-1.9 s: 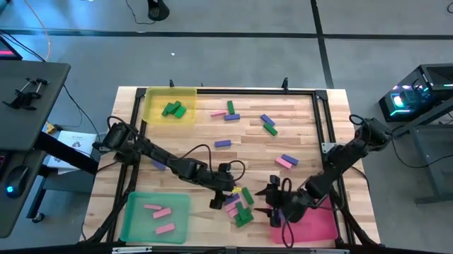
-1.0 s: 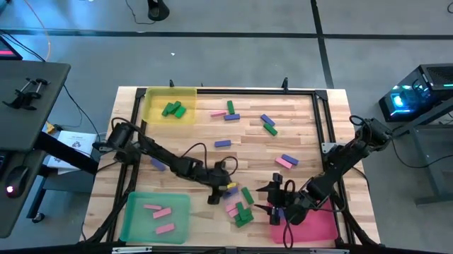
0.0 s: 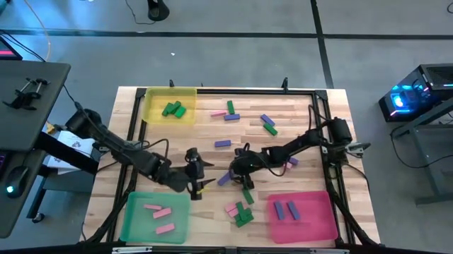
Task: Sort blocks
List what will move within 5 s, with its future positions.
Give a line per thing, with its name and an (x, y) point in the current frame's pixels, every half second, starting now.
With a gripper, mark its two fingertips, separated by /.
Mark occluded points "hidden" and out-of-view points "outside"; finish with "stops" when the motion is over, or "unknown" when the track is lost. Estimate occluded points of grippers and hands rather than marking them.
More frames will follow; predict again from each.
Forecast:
blue block: (225, 179) (177, 168) (168, 146) (172, 137) (174, 134) stops
blue block: hidden hidden (161, 169) (160, 171) (160, 173) (159, 174) (158, 176) (183, 169) (211, 164) (221, 167) (222, 170)
robot's left gripper: (214, 165)/(216, 178) (205, 166)/(209, 177) (204, 166)/(207, 177) (190, 153)/(196, 160) (158, 159)/(164, 165) (155, 169)/(162, 175) (157, 174)/(162, 177) (179, 166)/(181, 168) (219, 161)/(219, 165) (223, 167)/(223, 171) (224, 169)/(224, 173)
robot's right gripper: (232, 179)/(230, 170) (232, 176)/(232, 176) (234, 178)/(234, 178) (234, 177)/(234, 177) (234, 177)/(234, 177) (234, 177)/(234, 177) (235, 180)/(235, 180) (236, 176)/(236, 176) (229, 180)/(230, 177) (217, 179)/(217, 170) (215, 175)/(215, 171)

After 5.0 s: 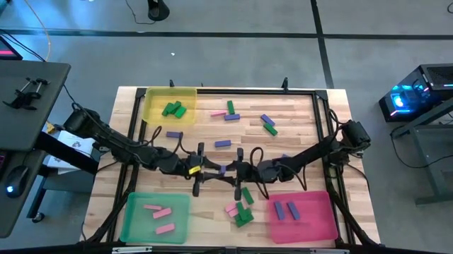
blue block: (222, 170) (248, 186) (298, 206) hidden hidden hidden hidden (300, 206) (300, 206) (297, 205) (293, 202)
pink tray: (302, 217) (302, 217) (302, 217) (302, 217) (301, 215) (300, 214) (300, 214) (300, 214) (300, 214) (298, 214) (293, 210)
blue block: (279, 210) (279, 210) (279, 210) (279, 210) (277, 209) (277, 208) hidden (277, 208) (276, 208) (275, 207) (269, 205)
blue block: (294, 210) (294, 210) (294, 210) (294, 210) (292, 209) (292, 208) hidden (292, 208) (291, 208) (289, 207) (283, 205)
robot's left gripper: (224, 169)/(224, 173) (222, 165)/(222, 178) (222, 165)/(222, 178) (222, 165)/(222, 178) (222, 165)/(222, 178) (222, 164)/(222, 177) (222, 163)/(222, 176) (220, 165)/(220, 177) (217, 168)/(218, 181) stops
robot's right gripper: (215, 175)/(215, 171) (244, 189)/(245, 185) (300, 218)/(302, 215) (307, 215)/(309, 212) (304, 213)/(309, 207) (305, 211)/(310, 204) (269, 192)/(272, 184) (242, 202)/(240, 187) (246, 214)/(237, 203) (246, 216)/(236, 208) (240, 212)/(231, 205)

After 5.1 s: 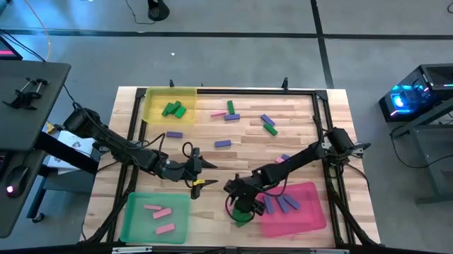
blue block: (292, 202) (292, 202) (292, 202) (292, 202) (292, 202) (292, 202) (292, 202) (292, 202) (296, 211) (301, 217) (305, 219)
green block: (239, 210) (236, 209) (233, 201) (228, 182) (225, 173) (226, 177) (224, 178) (219, 173) (201, 147) (190, 131) (191, 130)
pink tray: (292, 210) (292, 210) (292, 210) (292, 210) (292, 210) (292, 210) (292, 210) (292, 210) (297, 220) (302, 227) (304, 227)
blue block: (268, 205) (268, 205) (268, 205) (268, 205) (268, 205) (268, 205) (268, 205) (268, 205) (273, 215) (277, 221) (280, 222)
blue block: (282, 204) (282, 204) (282, 204) (282, 204) (282, 204) (282, 204) (282, 204) (282, 204) (287, 214) (292, 220) (295, 221)
robot's left gripper: (217, 168)/(218, 180) (217, 168)/(218, 180) (217, 166)/(217, 179) (213, 167)/(213, 180) (219, 167)/(219, 180) (229, 173)/(229, 186) (228, 181)/(228, 186) (222, 169)/(223, 173) (204, 136)/(207, 140) (198, 127)/(200, 130) (197, 126)/(200, 129)
robot's right gripper: (240, 212)/(231, 205) (239, 211)/(234, 206) (236, 203)/(234, 201) (225, 183)/(224, 180) (228, 174)/(229, 171) (226, 178)/(227, 174) (227, 184)/(227, 179) (234, 177)/(236, 167) (269, 185)/(272, 177) (285, 201)/(288, 193) (286, 193)/(290, 186)

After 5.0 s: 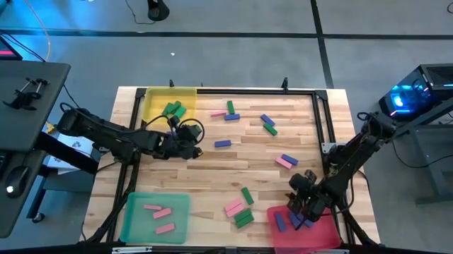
green block: (191, 130) (193, 128) (193, 128) (193, 128) (193, 128) (193, 128) (189, 125) (172, 114) (162, 109) hidden hidden
robot's left gripper: (197, 126)/(200, 129) (195, 124)/(197, 127) (195, 124)/(198, 128) (195, 124)/(198, 128) (195, 124)/(198, 128) (195, 124)/(198, 128) (195, 125)/(198, 128) (178, 105)/(181, 107) (167, 103)/(172, 106) (164, 97)/(171, 100) (207, 114)/(211, 121)
robot's right gripper: (286, 193)/(290, 186) (271, 201)/(273, 192) (260, 208)/(260, 198) (264, 204)/(264, 195) (263, 193)/(265, 183) (263, 211)/(263, 201) (267, 203)/(267, 193) (260, 184)/(263, 175) (259, 185)/(262, 175) (256, 181)/(260, 171) (249, 174)/(254, 166)

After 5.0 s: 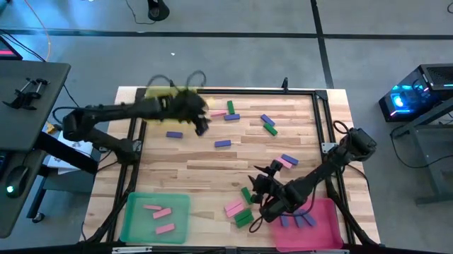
pink block: (234, 205) (234, 205) (234, 205) (230, 197) (226, 188) (217, 194) (204, 202) hidden hidden hidden hidden
robot's left gripper: (207, 114)/(211, 121) (223, 176)/(222, 186) (236, 198)/(236, 208) (227, 186)/(229, 194) (223, 181)/(228, 188) (216, 184)/(218, 187) (188, 213)/(189, 216) (157, 217)/(160, 221) (157, 218)/(160, 222) (156, 207)/(163, 216) (180, 179)/(185, 189)
robot's right gripper: (249, 174)/(254, 166) (249, 181)/(253, 172) (252, 190)/(255, 181) (257, 198)/(259, 189) stops

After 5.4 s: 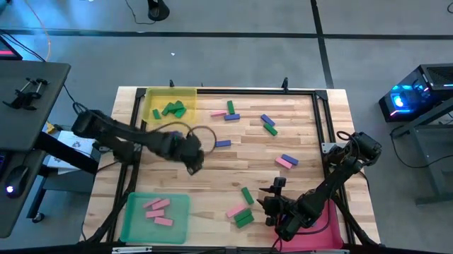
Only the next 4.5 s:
blue block: (174, 134) hidden hidden hidden hidden (212, 166) (227, 181) (238, 200) (242, 206) hidden
robot's left gripper: (189, 148)/(194, 156) (174, 137)/(181, 143) (179, 134)/(186, 139) (206, 154)/(210, 162) (201, 150)/(203, 159) (207, 159)/(207, 163) (234, 180)/(233, 184) (244, 200)/(243, 204) (245, 201)/(244, 208) (245, 199)/(243, 208)
robot's right gripper: (258, 198)/(260, 189) (257, 198)/(259, 189) (257, 198)/(259, 189) (257, 198)/(259, 189) (257, 198)/(259, 189) (256, 199)/(259, 189) (248, 202)/(250, 192) (230, 202)/(233, 191) (234, 205)/(235, 200) (270, 214)/(271, 210)

